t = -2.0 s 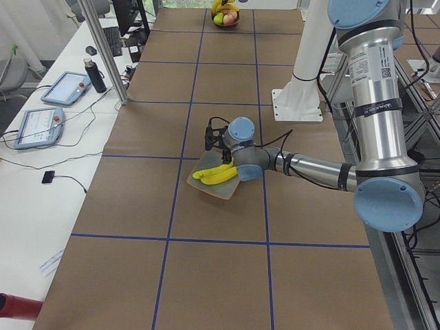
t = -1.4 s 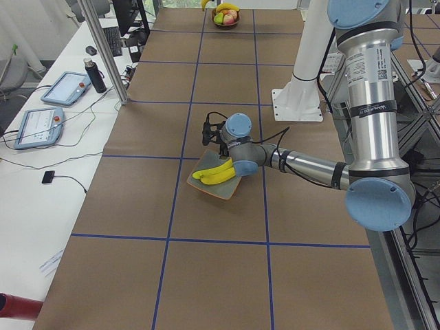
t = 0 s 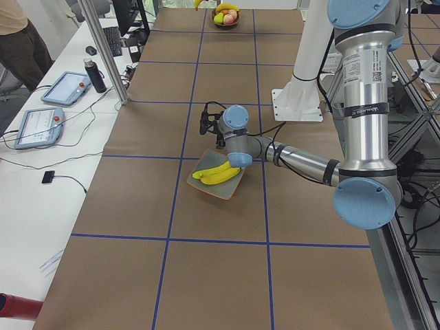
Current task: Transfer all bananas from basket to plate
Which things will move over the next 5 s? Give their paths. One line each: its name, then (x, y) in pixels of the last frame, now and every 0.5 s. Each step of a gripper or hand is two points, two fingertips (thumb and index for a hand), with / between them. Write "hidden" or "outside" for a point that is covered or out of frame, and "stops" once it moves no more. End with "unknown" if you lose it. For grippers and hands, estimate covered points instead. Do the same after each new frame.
yellow banana: (199, 1) (198, 11) (197, 22) (196, 32) (197, 42) (197, 53) (202, 57) (206, 60) (209, 64) (206, 66) (203, 69)
human hand on the left: outside outside outside outside outside (31, 40)/(29, 45) (23, 50)/(21, 56) (14, 61)/(12, 66) (7, 65)/(5, 70) (7, 38)/(5, 43) (6, 32)/(4, 36)
human hand on the right: outside outside outside outside outside (60, 18)/(63, 23) (56, 18)/(59, 24) (53, 17)/(55, 24) (48, 18)/(50, 25) (38, 22)/(41, 28) (43, 21)/(46, 27)
robot's left gripper: (217, 144)/(220, 125) (213, 129)/(217, 110) (208, 111)/(212, 91) (206, 92)/(204, 73) (204, 81)/(199, 62) (204, 70)/(196, 53) (204, 70)/(196, 53) (203, 70)/(196, 55) (201, 67)/(198, 59) (201, 68)/(197, 60) (197, 93)/(193, 85)
robot's right gripper: (208, 2)/outside (200, 10)/(199, 8) (195, 24)/(193, 22) (198, 36)/(196, 35) (200, 50)/(199, 49) (201, 56)/(199, 56) (208, 62)/(206, 62) (211, 62)/(209, 63) (210, 62)/(208, 63) (211, 56)/(208, 58) (202, 45)/(201, 45)

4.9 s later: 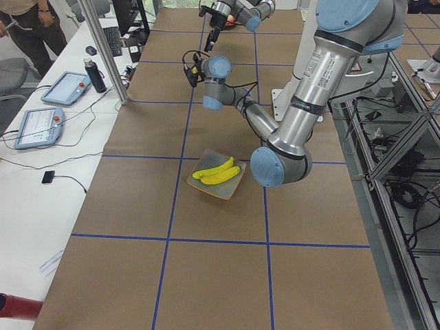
yellow banana: (203, 69) hidden hidden hidden (214, 164) stops
human hand on the left: (6, 32)/(4, 36) outside outside outside (19, 30)/(16, 36) (19, 32)/(16, 38) (18, 34)/(16, 40) (17, 36)/(16, 42) stops
human hand on the right: (44, 21)/(47, 27) (39, 20)/(43, 26) (39, 18)/(42, 23) (48, 11)/(51, 15) (56, 5)/(59, 8) (58, 2)/(60, 5) (53, 3)/(56, 7) (50, 5)/(53, 9) stops
robot's left gripper: (198, 85)/(195, 77) (191, 122)/(187, 114) (197, 158)/(194, 149) (199, 164)/(196, 155) (201, 162)/(195, 143) (202, 152)/(199, 132) (203, 151)/(202, 131) (203, 150)/(202, 130) (203, 149)/(202, 129) (202, 148)/(202, 128) (201, 146)/(201, 126)
robot's right gripper: (205, 47)/(202, 48) (197, 40)/(198, 37) (202, 35)/(201, 29) (204, 32)/(202, 27) (204, 30)/(202, 25) (208, 21)/(205, 15) (215, 9)/(212, 3) (223, 6)/(219, 2) (226, 8)/(223, 3) (229, 9)/(226, 5) (227, 9)/(226, 6)

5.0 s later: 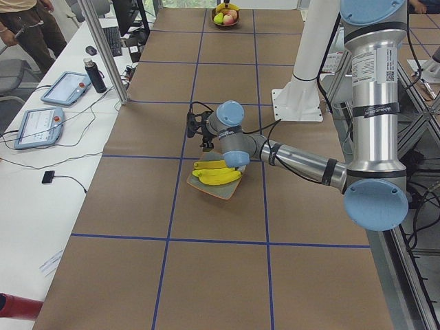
curved yellow banana: (227, 7) (224, 5) hidden hidden hidden hidden (196, 22) (201, 38) (207, 53) (209, 56) (211, 58)
human hand on the left: (16, 38)/(14, 45) (18, 38)/(16, 45) (16, 39)/(14, 45) (14, 40)/(12, 45) (14, 39)/(12, 44) (17, 36)/(16, 42) (25, 32)/(24, 38) (40, 23)/(39, 30) (55, 15)/(53, 21) (58, 13)/(56, 19) (59, 12)/(58, 18)
robot's left gripper: (201, 146)/(201, 126) (202, 146)/(201, 126) (202, 146)/(202, 125) (201, 143)/(201, 123) (201, 140)/(201, 119) (197, 127)/(198, 106) (195, 93)/(196, 72) (209, 74)/(211, 54) (221, 72)/(224, 52) (229, 70)/(233, 51) (230, 68)/(233, 50)
robot's right gripper: (227, 9)/(226, 6) (224, 7)/(223, 5) outside outside outside (192, 10)/(194, 10) (192, 29)/(195, 30) (202, 46)/(205, 47) (210, 52)/(212, 53) (211, 53)/(213, 54) (213, 55)/(215, 56)

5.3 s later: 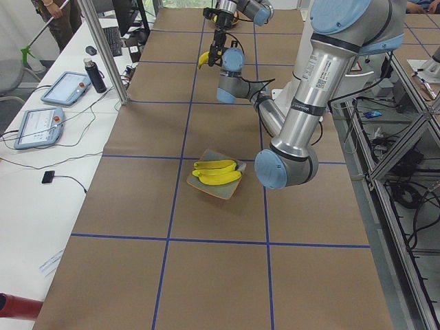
curved yellow banana: (212, 58) (211, 60) (211, 62) (210, 80) (209, 114) (208, 147) (213, 173) (215, 179) (217, 181) stops
human hand on the left: (60, 11)/(58, 17) (60, 9)/(58, 15) (58, 10)/(56, 16) (57, 10)/(55, 16) (58, 10)/(56, 16) (60, 10)/(58, 16) (42, 17)/(40, 22) (32, 23)/(30, 29) (23, 29)/(22, 35) (18, 32)/(17, 39) (19, 31)/(18, 37)
robot's left gripper: (230, 68)/(233, 51) (229, 66)/(232, 50) (228, 63)/(229, 55) (228, 73)/(229, 64) (219, 112)/(219, 104) (223, 159)/(224, 150) (228, 180)/(229, 171) (227, 184)/(228, 174) (220, 187)/(224, 169) (212, 202)/(220, 182) (206, 224)/(217, 203)
robot's right gripper: (214, 55)/(216, 56) (215, 56)/(217, 57) (216, 54)/(218, 56) (212, 44)/(215, 47) (201, 42)/(205, 42) (201, 40)/(203, 36) (203, 32)/(203, 27) (204, 28)/(203, 22) (204, 27)/(204, 21) (208, 23)/(207, 18) (213, 19)/(212, 15)

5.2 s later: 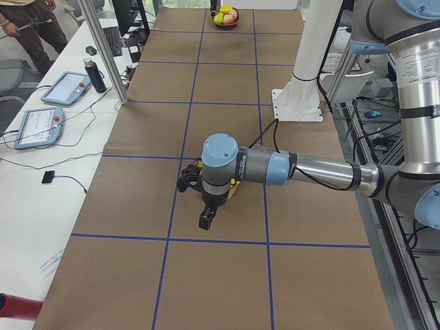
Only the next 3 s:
robot's left gripper: (207, 228)/(218, 206) (208, 231)/(217, 208) (212, 231)/(216, 206) (211, 228)/(215, 203) (215, 230)/(218, 204) (227, 236)/(229, 211) (228, 234)/(230, 209)
robot's right gripper: (213, 17)/(213, 12) (218, 10)/(217, 5) (225, 7)/(225, 1) (229, 6)/outside stops

